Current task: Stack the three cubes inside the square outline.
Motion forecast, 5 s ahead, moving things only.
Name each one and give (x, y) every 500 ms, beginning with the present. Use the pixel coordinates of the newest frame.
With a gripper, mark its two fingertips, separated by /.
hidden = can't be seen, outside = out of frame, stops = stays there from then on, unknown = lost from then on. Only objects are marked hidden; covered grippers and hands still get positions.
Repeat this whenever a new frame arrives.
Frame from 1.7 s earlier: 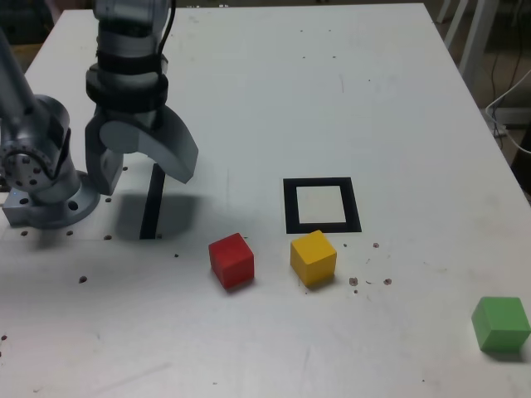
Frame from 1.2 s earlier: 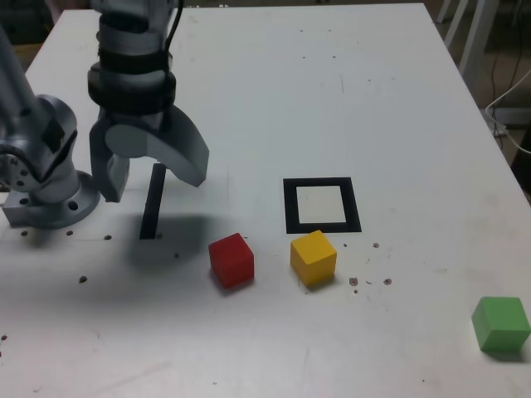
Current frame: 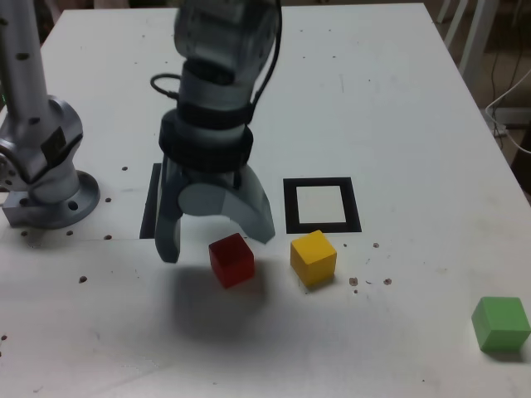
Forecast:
red cube: (231, 260) (231, 261) (226, 261) (215, 259) (216, 251) (260, 217) (295, 193) (314, 186) (319, 185) (320, 187) (325, 190)
gripper: (259, 254)/(176, 246) (254, 275)/(177, 262) (234, 281)/(184, 270) (213, 274)/(189, 269) (217, 270)/(194, 265) (271, 228)/(248, 225) (308, 200)/(287, 195) (319, 202)/(298, 197) (323, 199)/(302, 194) (352, 208)/(302, 195) (362, 210)/(297, 192)

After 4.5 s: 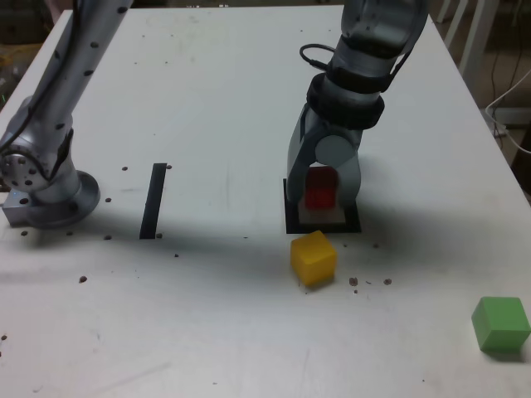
yellow cube: (314, 258) (314, 258) (314, 258) (314, 258) (314, 258) (314, 258) (310, 258) (300, 256) (290, 255) (279, 214) (298, 162)
gripper: (352, 208)/(302, 195) (362, 210)/(297, 192) (367, 189)/(295, 173) (359, 218)/(281, 200) (342, 242)/(263, 225) (344, 276)/(270, 258) (321, 280)/(276, 268) (297, 272)/(274, 266) (295, 271)/(272, 264) (285, 230)/(261, 224) (307, 176)/(283, 171)

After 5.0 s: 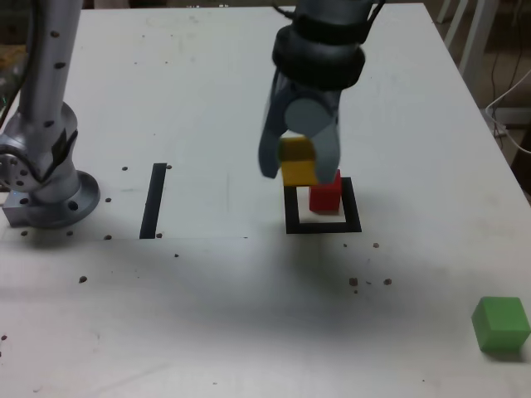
yellow cube: (298, 162) (315, 161) (329, 160) (328, 163) (327, 166) stops
gripper: (307, 176)/(283, 171) (332, 174)/(309, 168) (338, 177)/(315, 171) (334, 178)/(312, 171) (367, 192)/(308, 173) (376, 176)/(305, 155) (426, 167)/(343, 148) (472, 216)/(377, 198) outside/(428, 240) outside/(461, 274) outside/(457, 304)

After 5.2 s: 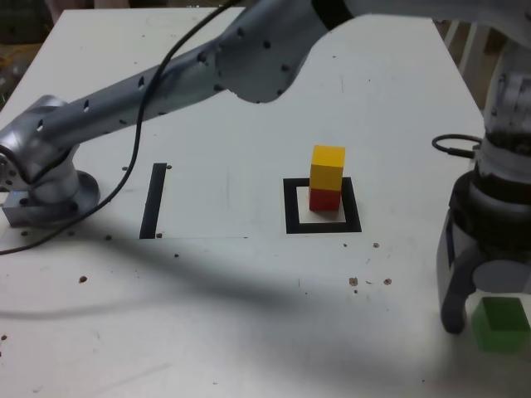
green cube: (501, 324) (501, 324) (499, 324) (495, 323) (470, 293) (409, 213) (352, 162) (322, 140) (323, 139) (327, 140) (330, 142)
gripper: outside/(461, 314) outside/(464, 328) (510, 344)/(468, 337) (507, 341)/(474, 336) (492, 312)/(460, 306) (427, 223)/(397, 217) (355, 167)/(328, 162) (335, 154)/(310, 148) (339, 154)/(315, 149) (357, 156)/(317, 149) (389, 158)/(311, 144)

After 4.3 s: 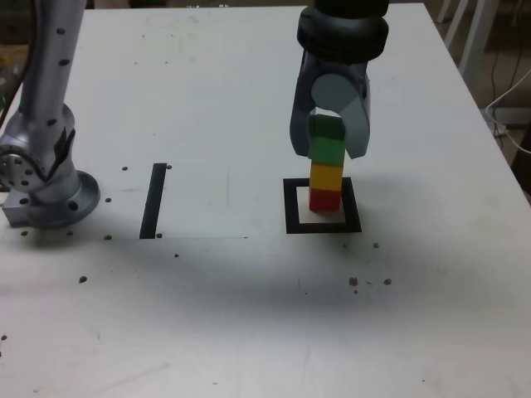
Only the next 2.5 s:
gripper: (344, 154)/(317, 149) (386, 158)/(313, 146) (371, 136)/(291, 125) (267, 127)/(192, 117) (228, 164)/(153, 150) (204, 181)/(132, 165)

